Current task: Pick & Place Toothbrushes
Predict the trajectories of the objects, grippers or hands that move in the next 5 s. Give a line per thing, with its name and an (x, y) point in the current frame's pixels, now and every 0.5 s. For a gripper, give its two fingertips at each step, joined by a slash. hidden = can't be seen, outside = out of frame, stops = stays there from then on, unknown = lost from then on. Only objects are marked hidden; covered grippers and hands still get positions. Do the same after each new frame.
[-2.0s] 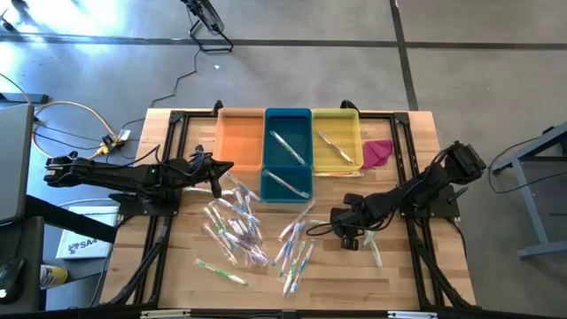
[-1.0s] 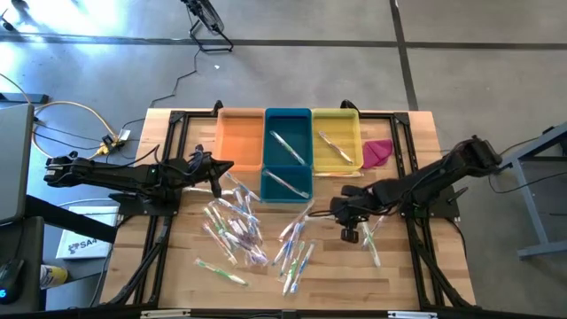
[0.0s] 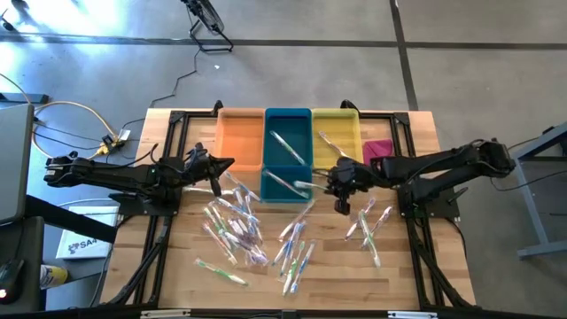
wrapped green toothbrush: (322, 189) (309, 167) (307, 150) (285, 133) (281, 129) (288, 133) (290, 137) (292, 142) stops
robot's right gripper: (324, 191)/(324, 190) (307, 168)/(307, 166) (304, 149)/(304, 148) (286, 137)/(287, 136) (283, 133)/(284, 133) (290, 138)/(291, 138) (292, 146)/(293, 145) (293, 146)/(296, 143) (289, 143)/(293, 139) (290, 146)/(290, 145) (286, 144)/(286, 144)

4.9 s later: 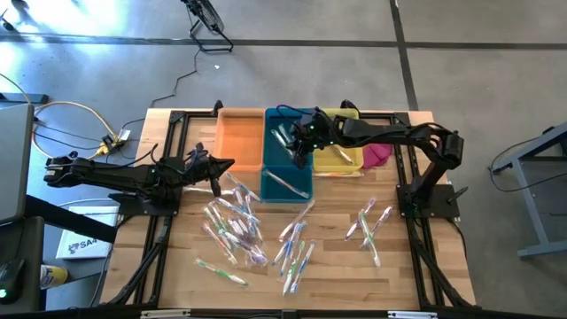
robot's right gripper: (287, 147)/(287, 147) (302, 149)/(302, 149) (325, 161)/(325, 161) (338, 174)/(338, 174) (344, 194)/(344, 194) (348, 211)/(348, 211) (365, 224)/(365, 224) (366, 224)/(367, 224) (370, 223)/(373, 221) (368, 227)/(376, 222) (364, 230)/(371, 226)

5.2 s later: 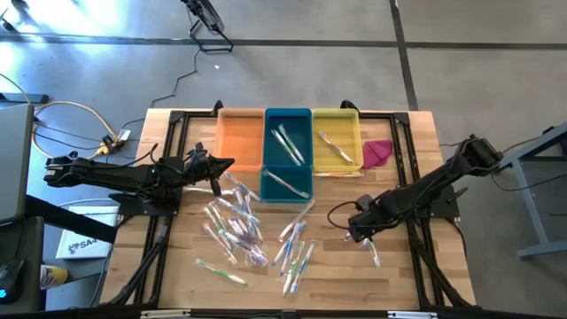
robot's right gripper: (366, 230)/(373, 226) (363, 230)/(370, 226) (361, 230)/(368, 226) (360, 231)/(367, 227) (362, 230)/(369, 226) (363, 228)/(370, 225) (363, 228)/(370, 224) (364, 231)/(370, 227) (366, 230)/(368, 229) (366, 231)/(368, 230) (360, 229)/(362, 228)

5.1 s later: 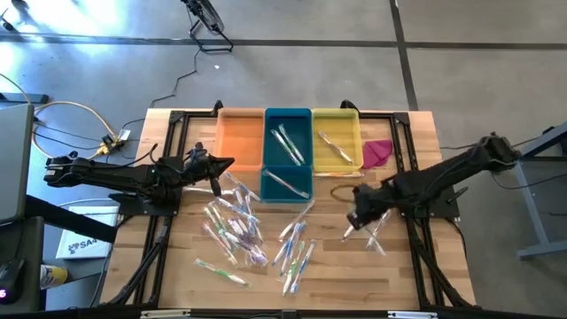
wrapped green and white toothbrush: (369, 232) (339, 175) (317, 142) (300, 132) (290, 127) (290, 127) (293, 130) (295, 133) (292, 135) (287, 136) (288, 136)
robot's left gripper: (235, 160)/(235, 160) (234, 154)/(234, 154) (230, 145)/(230, 145) stops
robot's right gripper: (356, 221)/(358, 220) (328, 161)/(330, 159) (314, 131)/(315, 129) (294, 121)/(295, 119) (281, 116)/(282, 115) (285, 121)/(286, 120) (287, 123)/(288, 122) (289, 127)/(290, 126) (289, 127)/(291, 124) (287, 122)/(291, 118) (289, 116)/(292, 111)

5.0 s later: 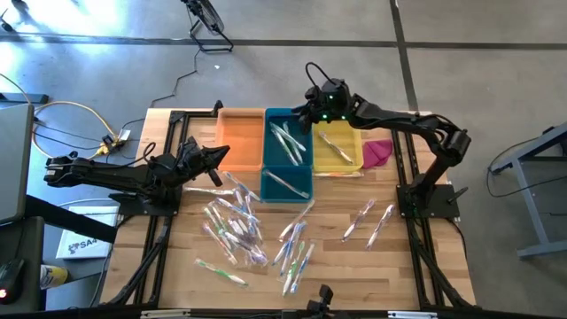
robot's right gripper: (289, 116)/(292, 111) (289, 120)/(291, 117) (296, 135)/(296, 135) (314, 138)/(314, 138) (314, 142)/(314, 142) (314, 142)/(314, 142) (314, 143)/(314, 143) (313, 143)/(313, 143) (320, 155)/(320, 155) (327, 170)/(327, 170) (341, 181)/(341, 181)

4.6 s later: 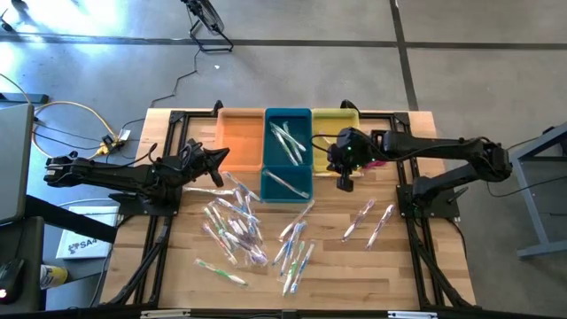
robot's right gripper: (328, 170)/(328, 170) (344, 183)/(344, 183) (354, 188)/(354, 188) (359, 191)/(359, 190) (353, 194)/(354, 183) (359, 204)/(358, 191) (359, 216)/(357, 202) (358, 225)/(357, 212) (358, 226)/(357, 215) (357, 221)/(356, 217) (356, 220)/(356, 218)

